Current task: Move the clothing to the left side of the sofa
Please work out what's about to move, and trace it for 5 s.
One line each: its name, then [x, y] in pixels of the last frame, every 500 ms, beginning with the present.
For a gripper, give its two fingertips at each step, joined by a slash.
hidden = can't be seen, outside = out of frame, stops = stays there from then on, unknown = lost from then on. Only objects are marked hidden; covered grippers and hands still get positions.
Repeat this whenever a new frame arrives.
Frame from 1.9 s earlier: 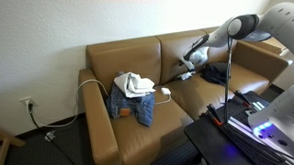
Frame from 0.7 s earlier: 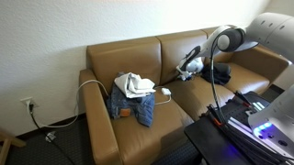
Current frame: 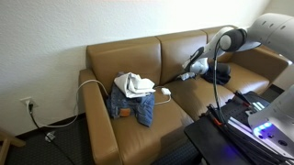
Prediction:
gripper: [191, 77]/[186, 71] [189, 78]/[187, 74] [188, 76]/[188, 76] [185, 77]/[185, 77] [181, 74]/[180, 72] [187, 79]/[183, 74] [190, 79]/[184, 73] [186, 77]/[183, 74] [186, 75]/[185, 74] [204, 66]/[201, 62] [216, 74]/[211, 67]

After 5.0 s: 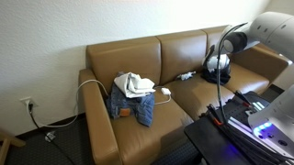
gripper: [216, 74]/[211, 67] [212, 80]/[209, 74] [210, 83]/[209, 78] [213, 85]/[213, 80] [215, 86]/[216, 83] [216, 86]/[216, 85] [216, 79]/[216, 77] [218, 80]/[216, 73] [210, 82]/[206, 76] [218, 79]/[213, 73] [218, 81]/[216, 78]

